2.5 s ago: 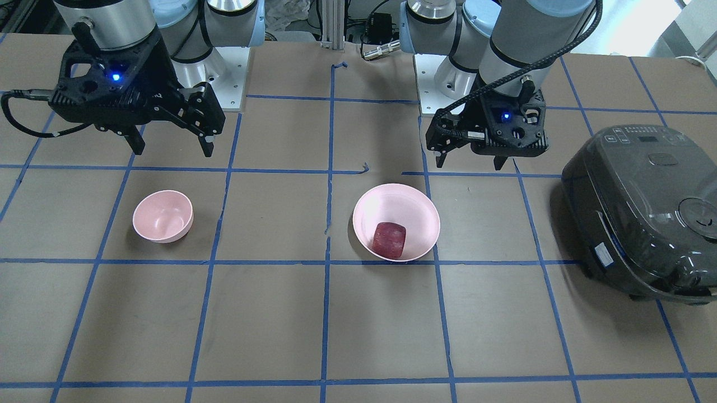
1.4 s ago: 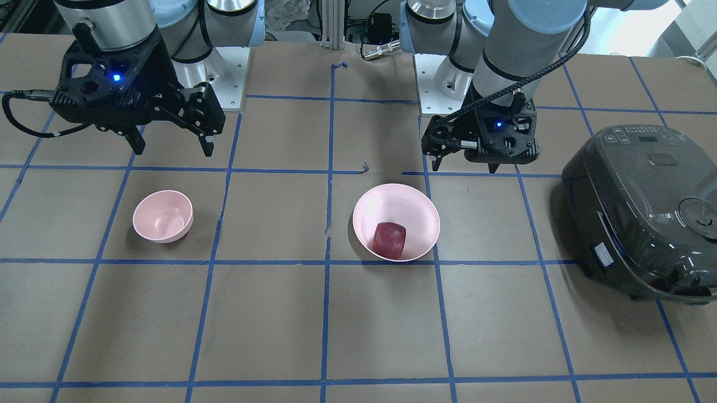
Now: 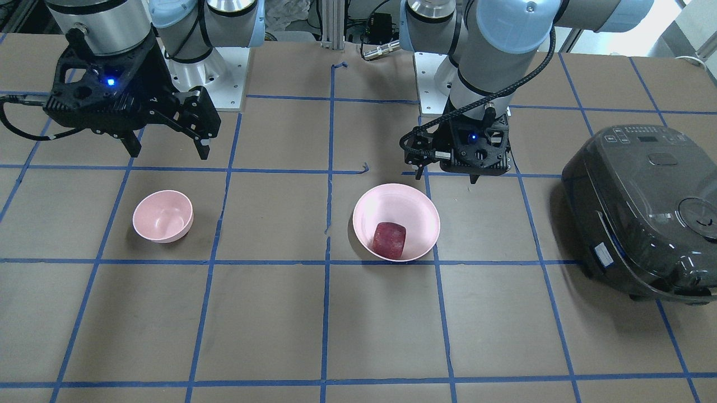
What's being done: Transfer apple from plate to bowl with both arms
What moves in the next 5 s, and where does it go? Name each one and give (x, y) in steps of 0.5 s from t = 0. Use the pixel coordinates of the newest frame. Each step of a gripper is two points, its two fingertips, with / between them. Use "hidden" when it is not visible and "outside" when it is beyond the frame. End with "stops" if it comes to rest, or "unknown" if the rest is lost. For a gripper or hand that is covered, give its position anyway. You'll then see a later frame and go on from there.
dark red apple: (389, 240) (389, 240) (389, 240) (389, 240) (389, 240) (389, 239) (388, 234) (380, 228) (371, 222) (360, 217) (332, 213)
small pink bowl: (162, 216) (162, 216) (162, 216) (163, 216) (166, 217) (169, 217) (185, 225) (215, 222) (246, 218) (273, 215) (273, 215)
robot's left gripper: (470, 183)/(421, 179) (446, 193)/(400, 188) (427, 215)/(385, 210) (414, 235)/(374, 228) (408, 251)/(368, 244) (401, 254)/(367, 248) (400, 248)/(371, 243) (405, 248)/(373, 244) (393, 235)/(361, 237) (372, 219)/(341, 226) (328, 209)/(298, 216)
robot's right gripper: (203, 154)/(140, 152) (149, 169)/(87, 169) (122, 194)/(71, 195) (157, 211)/(121, 212) (158, 215)/(141, 215) (145, 219)/(143, 219) (175, 226)/(173, 226) (243, 216)/(241, 216) (257, 215)/(238, 215) (226, 217)/(181, 214) (193, 179)/(141, 174)

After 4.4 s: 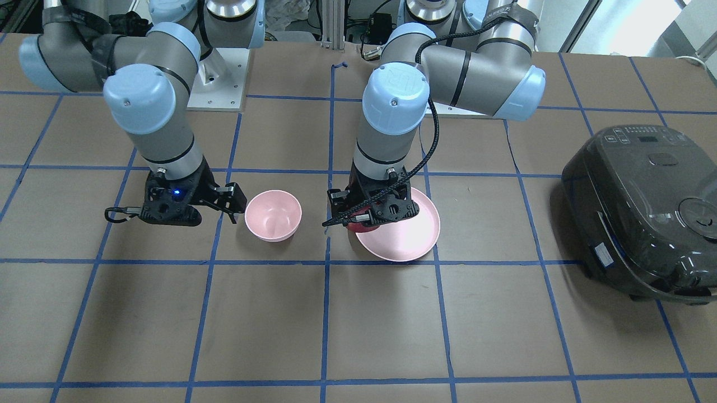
dark red apple: (364, 217) (336, 214) (307, 211) (279, 207) (274, 213) (270, 219) stops
robot's left gripper: (377, 221)/(346, 228) (335, 210)/(305, 217) (302, 209)/(271, 214) (291, 214)/(260, 216) (286, 219)/(255, 221) (285, 225)/(255, 227) (289, 226)/(247, 226) (307, 229)/(262, 227) (383, 217)/(335, 214) (486, 197)/(434, 195) (533, 171)/(479, 172)
robot's right gripper: (234, 218)/(191, 216) (197, 188)/(146, 183) (180, 131)/(120, 125) (180, 125)/(120, 119) (194, 138)/(133, 134) (197, 139)/(136, 135) (197, 142)/(137, 136) stops

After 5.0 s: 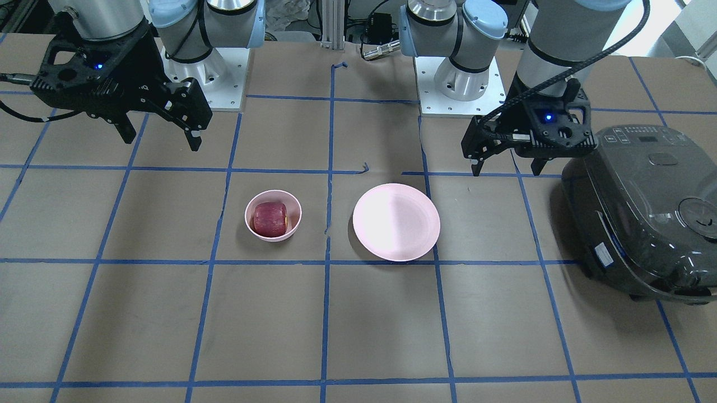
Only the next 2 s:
robot's left gripper: (532, 172)/(478, 173) (543, 160)/(489, 160) (529, 149)/(476, 147) (531, 133)/(477, 131) (535, 126)/(480, 125)

